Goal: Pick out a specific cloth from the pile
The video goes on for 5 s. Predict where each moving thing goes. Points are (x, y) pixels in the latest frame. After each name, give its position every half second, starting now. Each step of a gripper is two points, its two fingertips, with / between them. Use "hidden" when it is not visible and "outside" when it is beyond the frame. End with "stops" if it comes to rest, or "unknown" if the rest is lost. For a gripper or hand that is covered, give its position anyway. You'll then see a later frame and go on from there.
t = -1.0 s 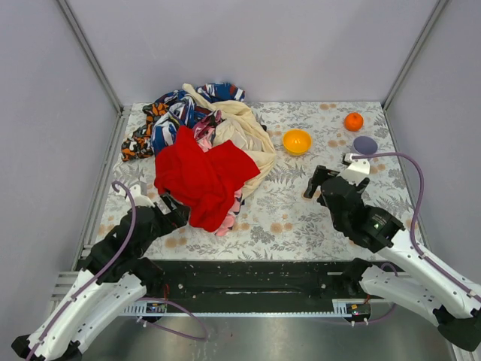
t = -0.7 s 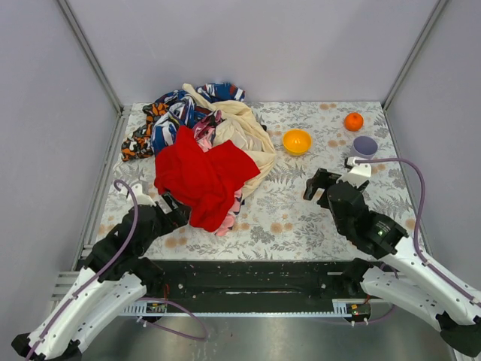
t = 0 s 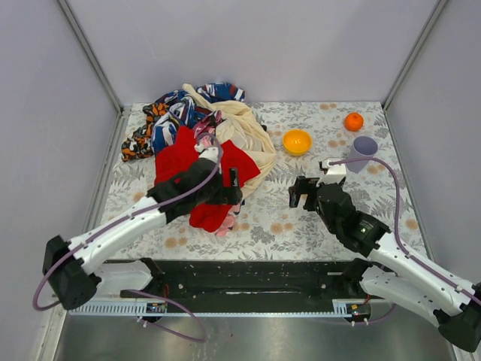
black cloth: hidden hidden hidden hidden (212, 170) (210, 167) (210, 168) (209, 170) (208, 170) (225, 158) (268, 147)
red cloth: (203, 177) (200, 177) (198, 176) (201, 163) (177, 145) (175, 139) (168, 136) (166, 132) stops
cream cloth: (240, 135) (240, 134) (240, 130) (236, 124) (227, 107) stops
pink patterned cloth: (216, 171) (216, 171) (216, 170) (218, 162) (215, 149) (212, 148) (212, 147) (212, 147) (212, 147) (212, 148) (213, 151)
left gripper: (234, 170)/(237, 200) (260, 173)/(254, 195) (262, 173)/(251, 196) (245, 137)/(234, 158) (188, 92)/(186, 109) (182, 82)/(190, 103) (163, 67)/(177, 96) (162, 141)/(173, 162) (155, 173)/(171, 192) (153, 175)/(172, 194) (154, 175)/(173, 195)
right gripper: (292, 207)/(308, 210) (294, 209)/(310, 211) (298, 212)/(314, 215) (300, 211)/(316, 215) (287, 207)/(302, 209) (244, 178)/(259, 178) (217, 169)/(231, 169) (207, 173)/(220, 171) (210, 165)/(217, 166) (233, 153)/(238, 154) (279, 148)/(284, 151)

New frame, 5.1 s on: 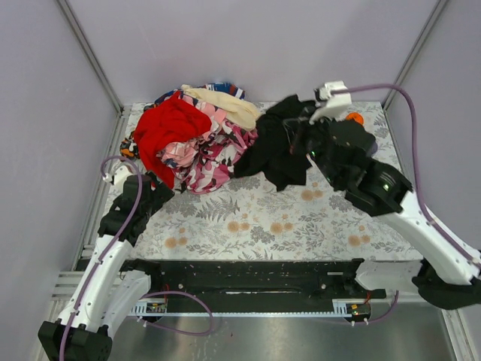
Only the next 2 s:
black cloth: (278, 144) (306, 200) (306, 216) (304, 205) (304, 205)
right gripper: (290, 147)/(295, 150) (305, 196)/(311, 198) (297, 201)/(306, 204) (302, 165)/(321, 173) (356, 160)/(370, 172)

